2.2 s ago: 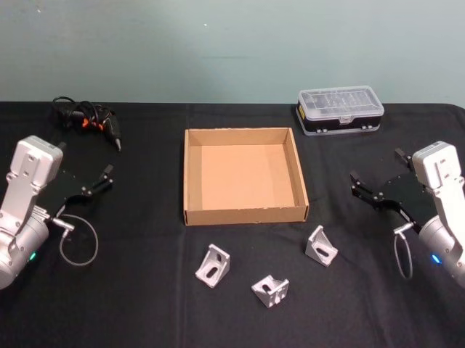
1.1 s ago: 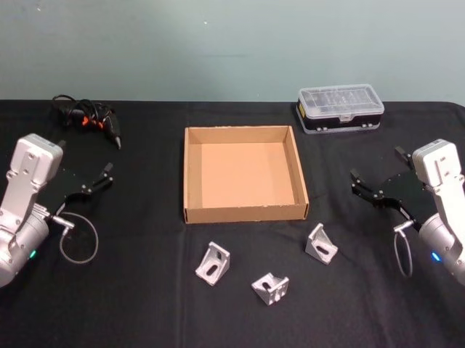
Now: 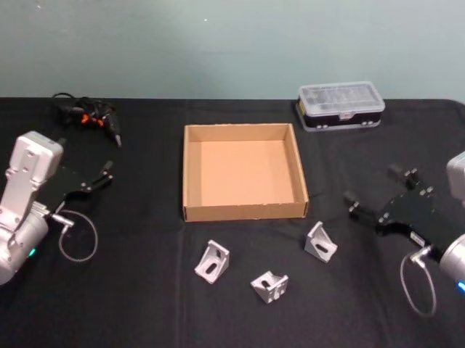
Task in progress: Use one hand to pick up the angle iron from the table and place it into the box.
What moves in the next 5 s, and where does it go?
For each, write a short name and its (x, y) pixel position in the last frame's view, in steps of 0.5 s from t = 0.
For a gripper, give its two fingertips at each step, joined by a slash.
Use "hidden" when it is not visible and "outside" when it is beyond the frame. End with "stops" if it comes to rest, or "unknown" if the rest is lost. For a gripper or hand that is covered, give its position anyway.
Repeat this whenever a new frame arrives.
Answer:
silver angle bracket: (320, 245) (320, 245) (320, 245) (320, 245) (320, 245) (320, 243) (320, 241) (319, 231) (292, 166) (267, 152) (255, 158)
robot's right gripper: (349, 198)/(391, 172) (329, 242)/(365, 212) (309, 245)/(342, 214) (299, 243)/(331, 214) (297, 249)/(328, 220) (298, 248)/(327, 220) (304, 241)/(320, 226) (303, 229)/(318, 216) (280, 161)/(296, 148) (248, 143)/(263, 132) (245, 158)/(259, 148)

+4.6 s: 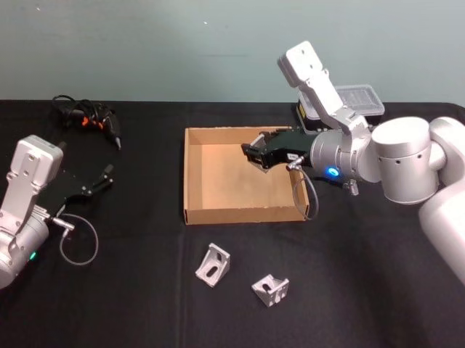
silver angle bracket: (262, 152) (254, 160) (247, 166) (242, 165) stops
robot's right gripper: (246, 147)/(261, 136) (245, 157)/(259, 148) (240, 160)/(264, 144) (237, 162)/(268, 141) (247, 184)/(279, 158) (279, 256)/(305, 218) (281, 311)/(304, 269) (261, 291)/(293, 258) (257, 296)/(291, 265) (254, 298)/(287, 267) (255, 297)/(287, 268)

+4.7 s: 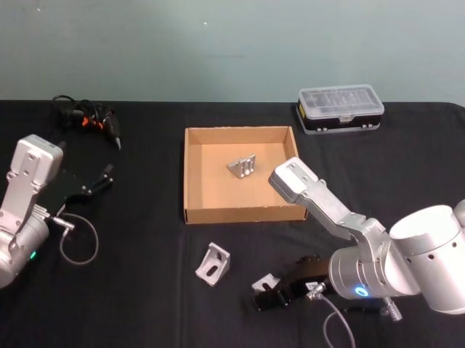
silver angle bracket: (270, 289) (269, 288) (267, 287) (266, 255) (267, 197) (268, 178) (268, 183) stops
robot's right gripper: (255, 298)/(288, 267) (257, 295)/(284, 270) (263, 289)/(279, 275) (257, 256)/(273, 242) (261, 181)/(277, 169) (263, 171)/(279, 161) (263, 177)/(279, 167) (255, 181)/(286, 162) (254, 181)/(287, 161) (243, 186)/(277, 162) (234, 234)/(265, 201)

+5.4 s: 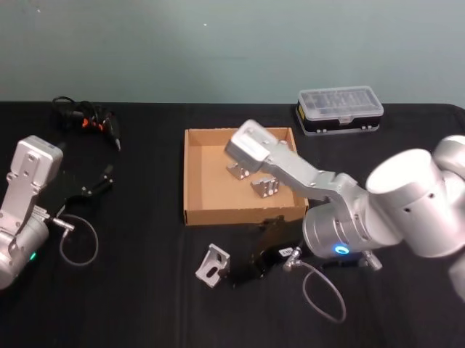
silver angle bracket: (214, 264) (214, 264) (214, 264) (214, 264) (213, 265) (211, 263) (214, 235) (220, 202) (230, 179) (226, 176) (226, 174)
robot's right gripper: (225, 272)/(251, 233) (208, 279)/(233, 241) (204, 273)/(230, 238) (206, 270)/(228, 241) (213, 261)/(222, 249) (218, 255)/(220, 253) (213, 240)/(214, 238) (230, 173)/(232, 171) (239, 164)/(241, 162) (233, 163)/(235, 161) (232, 163)/(234, 161)

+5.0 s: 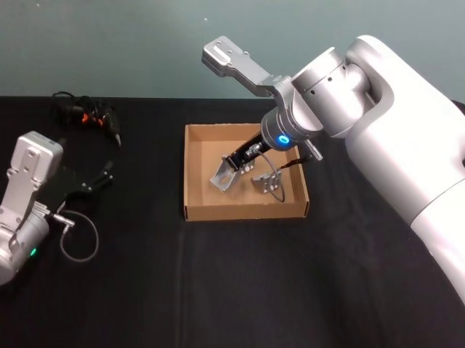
silver angle bracket: (226, 174) (227, 185) stops
robot's right gripper: (232, 163)/(234, 161) (225, 169)/(238, 158) (217, 175)/(244, 152) (220, 169)/(251, 141) (225, 161)/(259, 134) (227, 158)/(263, 132) stops

